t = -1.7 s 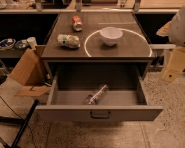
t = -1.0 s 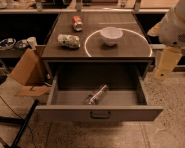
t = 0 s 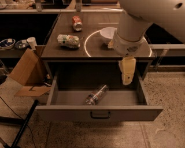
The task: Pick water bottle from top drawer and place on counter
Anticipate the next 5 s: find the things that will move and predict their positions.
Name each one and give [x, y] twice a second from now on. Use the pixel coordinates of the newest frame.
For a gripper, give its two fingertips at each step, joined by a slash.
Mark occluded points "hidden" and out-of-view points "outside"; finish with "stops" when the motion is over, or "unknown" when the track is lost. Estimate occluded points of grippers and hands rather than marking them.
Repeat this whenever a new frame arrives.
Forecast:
robot gripper with yellow fingers: [126, 84]/[108, 47] [123, 89]/[98, 58] [119, 93]/[90, 69] [114, 96]/[84, 76] [108, 97]/[79, 81] [106, 96]/[79, 82] [105, 94]/[78, 79] [104, 93]/[77, 78] [104, 92]/[77, 78] [105, 98]/[80, 83] [104, 102]/[85, 89]

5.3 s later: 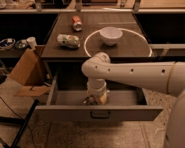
clear plastic water bottle: [95, 99] [104, 93] [121, 85] [132, 69] [142, 54] [150, 40] [151, 32] [146, 32] [142, 34] [138, 38] [138, 42]
robot gripper with yellow fingers: [102, 104]/[88, 93] [108, 99]/[95, 89] [125, 91]/[112, 79] [134, 76]/[123, 63] [144, 61]/[134, 47] [150, 48]/[141, 34] [150, 40]/[143, 27] [146, 39]/[140, 26] [142, 41]/[137, 29] [139, 44]/[135, 32] [137, 48]/[134, 36]

